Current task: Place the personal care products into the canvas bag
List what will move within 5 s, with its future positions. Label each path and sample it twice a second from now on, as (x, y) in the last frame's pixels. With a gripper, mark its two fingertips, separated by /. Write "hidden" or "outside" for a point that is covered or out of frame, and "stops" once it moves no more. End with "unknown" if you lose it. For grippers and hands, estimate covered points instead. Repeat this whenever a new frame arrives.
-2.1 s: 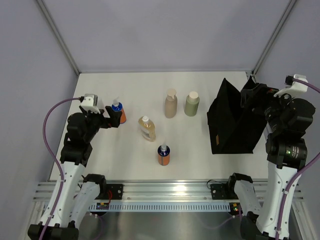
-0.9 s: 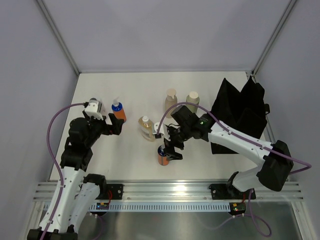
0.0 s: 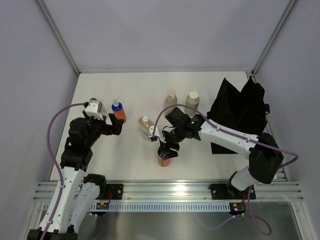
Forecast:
orange bottle with blue top: (163, 157) (173, 139) (222, 90) (253, 96) (251, 95) (247, 88) (247, 91) (246, 94) (242, 96) (239, 97) hidden
black canvas bag: (237, 119) (237, 119) (237, 119) (237, 119) (236, 118) (235, 117) (234, 116) (234, 116) (234, 116) (234, 115) (233, 112)
robot's left gripper: (106, 117)/(123, 119) (107, 117)/(123, 119) (108, 117)/(124, 120) (110, 117)/(126, 121) (110, 117)/(127, 121) stops
robot's right gripper: (164, 159)/(161, 148) (173, 143)/(173, 130) (221, 93)/(232, 81) (252, 96)/(266, 91) (248, 92)/(259, 88) (244, 83)/(255, 80) (244, 86)/(255, 82) (246, 93)/(258, 88) (246, 91)/(258, 87) (233, 99)/(243, 95) (227, 96)/(236, 92)

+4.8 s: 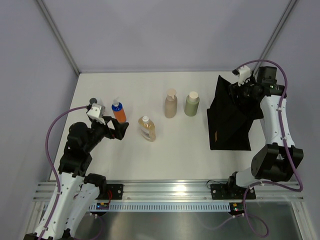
clear amber soap bottle: (147, 129) (147, 129) (147, 129) (147, 129) (147, 129) (147, 129) (147, 129) (148, 133) (183, 111) (203, 103) (222, 95)
black canvas bag: (234, 115) (231, 108) stops
robot's left gripper: (112, 117)/(128, 123) (118, 118)/(133, 125) (129, 121)/(142, 129) (128, 122)/(141, 130) (131, 133)/(148, 133) (140, 130)/(158, 124) (139, 126)/(153, 120) (140, 127)/(150, 124) (177, 99)/(187, 104) (227, 68)/(236, 74) (235, 64)/(244, 69)
robot's right gripper: (227, 102)/(236, 98) (221, 98)/(230, 94) (223, 98)/(237, 89) (238, 96)/(250, 76) (219, 119)/(233, 106) (215, 121)/(230, 112) (213, 125)/(226, 113) (213, 125)/(226, 113) (236, 96)/(257, 95) (248, 96)/(269, 100) (249, 101)/(268, 105)

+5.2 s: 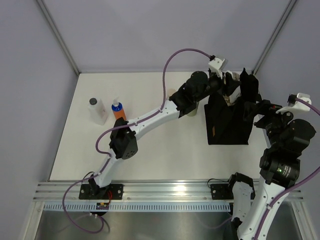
clear amber soap bottle: (231, 91) (230, 100) hidden hidden (219, 112) stops
robot's left gripper: (232, 76)/(241, 81) (231, 93)/(237, 101) (233, 93)/(239, 100) (235, 89)/(244, 100) (231, 83)/(242, 95) (190, 51)/(207, 66) (148, 88)/(165, 102) (132, 112)/(148, 125) (128, 121)/(144, 133) stops
robot's right gripper: (247, 101)/(267, 106) (246, 102)/(266, 106) (245, 102)/(264, 106) (245, 103)/(263, 106) (238, 106)/(259, 106) (226, 118)/(243, 108) (221, 127)/(237, 113) (224, 107)/(239, 92) (190, 96)/(200, 82) (186, 97)/(197, 86) (186, 101)/(196, 90)

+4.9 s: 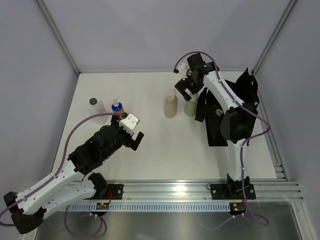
green bottle: (191, 104) (191, 104) (191, 105) (191, 104) (194, 89) (211, 84) (233, 96) (243, 96) hidden hidden hidden
robot's right gripper: (186, 100)/(197, 89) (187, 103)/(196, 93) (188, 106)/(197, 97) (188, 106)/(196, 98) (188, 86)/(198, 77) (223, 77)/(237, 68) (230, 94)/(243, 87) (238, 100)/(252, 93) (234, 108)/(246, 102) (231, 106)/(244, 100) (228, 100)/(242, 93)

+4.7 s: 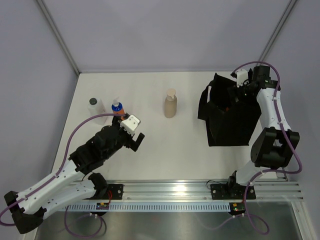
beige pump bottle: (170, 104) (170, 104) (170, 104) (170, 104) (170, 104) (170, 104) (170, 104) (171, 104) (170, 106) (189, 77) (215, 81)
robot's left gripper: (127, 123)/(143, 135) (128, 123)/(143, 135) (131, 124)/(147, 135) (137, 118)/(155, 119) (155, 106)/(174, 105) (161, 97)/(178, 101) (164, 99)/(179, 105) (167, 98)/(177, 101) (167, 100)/(175, 103) (178, 68)/(187, 74) (215, 65)/(224, 70)
robot's right gripper: (229, 107)/(243, 101) (228, 96)/(242, 88) (227, 88)/(243, 80) (221, 107)/(236, 93) (214, 125)/(227, 112) (213, 127)/(227, 114) (213, 128)/(226, 115) (213, 128)/(226, 115) (214, 127)/(228, 115) (226, 102)/(245, 92) (245, 89)/(269, 87)

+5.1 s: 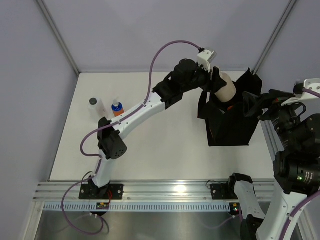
beige pump bottle: (223, 86) (226, 95) (229, 100) (230, 103) (229, 108) (231, 109) (231, 109) hidden (232, 109) stops
robot's left gripper: (217, 76)/(225, 81) (217, 88)/(225, 94) (228, 98)/(235, 105) (232, 100)/(239, 106) (233, 93)/(246, 103) (223, 77)/(237, 88) (155, 78)/(173, 89) (122, 103)/(141, 109) (111, 108)/(130, 109) (109, 114)/(127, 114) (110, 117)/(127, 117)
robot's right gripper: (246, 91)/(271, 89) (241, 93)/(264, 92) (241, 94)/(263, 94) (240, 95)/(261, 95) (239, 96)/(260, 97) (236, 98)/(257, 96) (220, 112)/(235, 100) (173, 114)/(182, 102) (129, 106)/(138, 94) (114, 113)/(123, 102) (113, 116)/(122, 108)

